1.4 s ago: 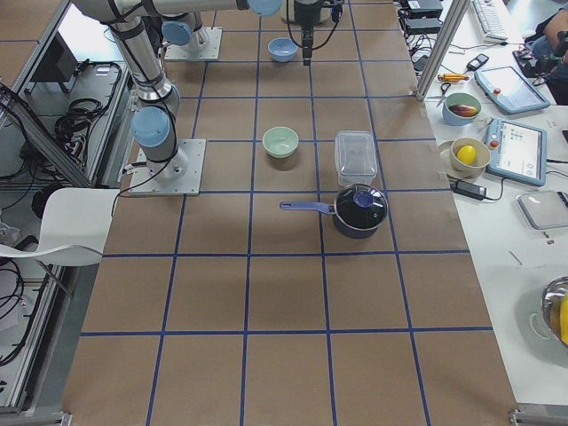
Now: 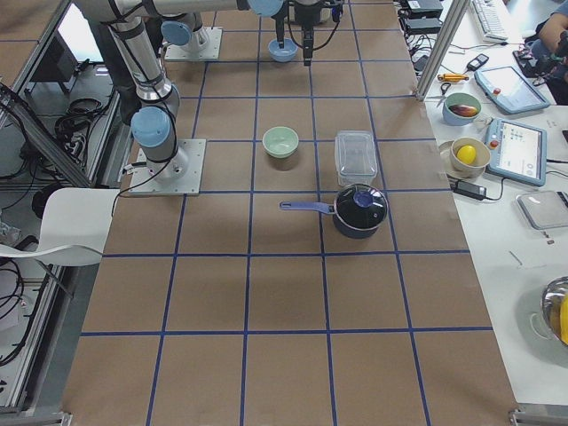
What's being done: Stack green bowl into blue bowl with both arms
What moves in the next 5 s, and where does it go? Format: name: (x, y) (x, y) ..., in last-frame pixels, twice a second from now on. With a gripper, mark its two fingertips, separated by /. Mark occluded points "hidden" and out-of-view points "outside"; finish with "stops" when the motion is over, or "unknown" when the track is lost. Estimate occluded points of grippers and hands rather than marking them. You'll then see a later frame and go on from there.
blue bowl: (282, 50) (282, 51) (282, 53) (288, 62) (302, 76) (308, 84) (309, 88) stops
green bowl: (280, 142) (280, 142) (280, 142) (280, 142) (280, 142) (280, 142) (279, 143) (289, 125) (304, 96) (309, 88) (309, 87)
left gripper: (281, 48)/(281, 43) (282, 54)/(282, 50) (283, 60)/(283, 56) (290, 68)/(290, 64) (303, 77)/(303, 73) (312, 64)/(312, 60) (319, 36)/(319, 31) outside outside outside outside
right gripper: (307, 66)/(307, 60) (307, 81)/(308, 75) (308, 96)/(309, 90) (301, 117)/(304, 111) (288, 145)/(292, 138) (282, 156)/(285, 150) (281, 157)/(283, 153) (289, 138)/(290, 135) (302, 109)/(303, 106) (308, 99)/(309, 96) (312, 96)/(313, 93)

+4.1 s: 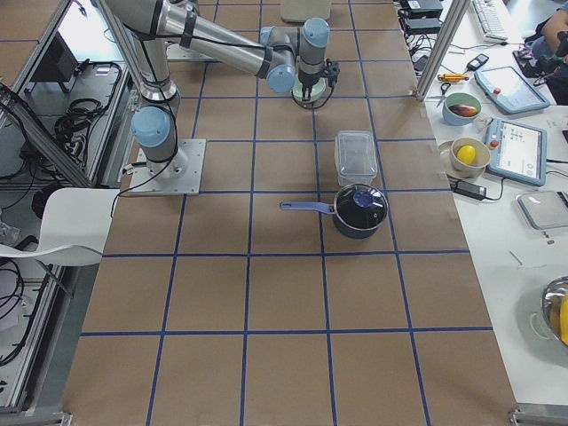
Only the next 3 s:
right gripper: (305, 101)/(306, 98) (309, 98)/(310, 95) (313, 96)/(314, 92) (314, 85)/(316, 80) (315, 72)/(318, 67) (310, 72)/(313, 67) (305, 75)/(307, 70)

